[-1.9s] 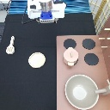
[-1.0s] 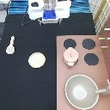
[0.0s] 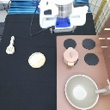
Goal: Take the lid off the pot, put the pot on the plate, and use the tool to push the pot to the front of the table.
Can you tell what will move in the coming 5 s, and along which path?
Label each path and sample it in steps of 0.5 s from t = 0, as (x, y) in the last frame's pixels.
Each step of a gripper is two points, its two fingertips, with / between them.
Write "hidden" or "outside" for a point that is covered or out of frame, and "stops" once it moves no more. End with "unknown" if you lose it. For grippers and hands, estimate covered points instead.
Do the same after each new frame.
pink pot lid: (71, 55) (71, 55) (71, 55) (71, 55) (71, 55) (71, 55) (71, 55) (72, 55) (72, 50) (72, 42) (71, 40)
gripper: (55, 33)/(70, 32) (63, 44)/(78, 42) (64, 50)/(78, 49) (64, 53)/(77, 52) (66, 56)/(78, 55) (67, 56)/(79, 55) (70, 56)/(75, 55) (72, 55)/(73, 55) (73, 49)/(74, 49) (72, 41)/(73, 40) (69, 35)/(70, 35)

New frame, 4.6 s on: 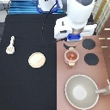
pink pot lid: (72, 41) (71, 40) (69, 39) (68, 38) (70, 40) (70, 42) stops
gripper: (71, 39)/(72, 39) (68, 35)/(70, 34) (67, 35)/(68, 35) (68, 38)/(69, 38) (70, 40)/(71, 40) (70, 42)/(71, 42) (69, 41)/(74, 41) (67, 38)/(79, 37) (64, 39)/(78, 39) (60, 45)/(74, 45) (58, 50)/(71, 50)

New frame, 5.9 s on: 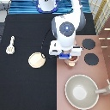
pink pot with cream handles: (71, 57) (72, 58) (71, 58) (71, 57) (71, 57) (71, 55) (67, 53) (60, 52) (52, 52) (43, 51) (35, 52)
gripper: (59, 56)/(70, 57) (59, 57)/(70, 57) (61, 57)/(69, 57) (64, 57)/(66, 57) (64, 57)/(66, 57) (64, 54)/(66, 54) (59, 52)/(61, 52) (52, 51)/(54, 51) (44, 51)/(46, 51) (35, 50)/(37, 50) (26, 50)/(28, 50)

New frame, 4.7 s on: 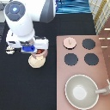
pink pot with cream handles: (40, 51) (32, 53) (33, 56) (35, 59) (35, 60) (35, 60) (36, 59) (37, 59) stops
gripper: (31, 50)/(33, 50) (24, 51)/(26, 51) (25, 56)/(27, 56) (27, 58)/(29, 58) (28, 60)/(30, 60) (28, 60)/(30, 60) (28, 60)/(30, 60) (30, 58)/(32, 58) (30, 58)/(32, 58) (27, 58)/(34, 58) (20, 53)/(32, 54)

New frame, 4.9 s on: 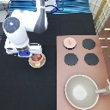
gripper: (22, 54)/(33, 55) (16, 50)/(29, 50) (12, 45)/(25, 46) (9, 40)/(22, 41) (5, 37)/(17, 37) outside/(9, 33) outside/(9, 36) (3, 42)/(14, 42) (7, 42)/(17, 42) (7, 40)/(15, 40) (9, 40)/(12, 40)

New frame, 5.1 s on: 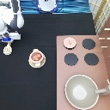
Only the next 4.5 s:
pink pot with cream handles: (37, 58) (37, 58) (37, 58) (37, 58) (37, 58) (37, 58) (37, 58) (37, 63) (36, 71) (36, 77)
round cream plate: (37, 60) (37, 60) (37, 60) (37, 60) (37, 60) (37, 60) (37, 60) (37, 65) (37, 72) (37, 78)
cream slotted spatula: (9, 47) (8, 45) (15, 41) (22, 37) (28, 36) (31, 38) (34, 40) (34, 46) (34, 52) (33, 58)
gripper: (9, 40)/(12, 40) (9, 39)/(12, 39) (13, 34)/(15, 34) (21, 32)/(23, 32) (30, 29)/(33, 29) (35, 30)/(37, 30) (35, 35)/(37, 35) (34, 42)/(36, 42) (32, 49)/(35, 49) (33, 54)/(36, 53)

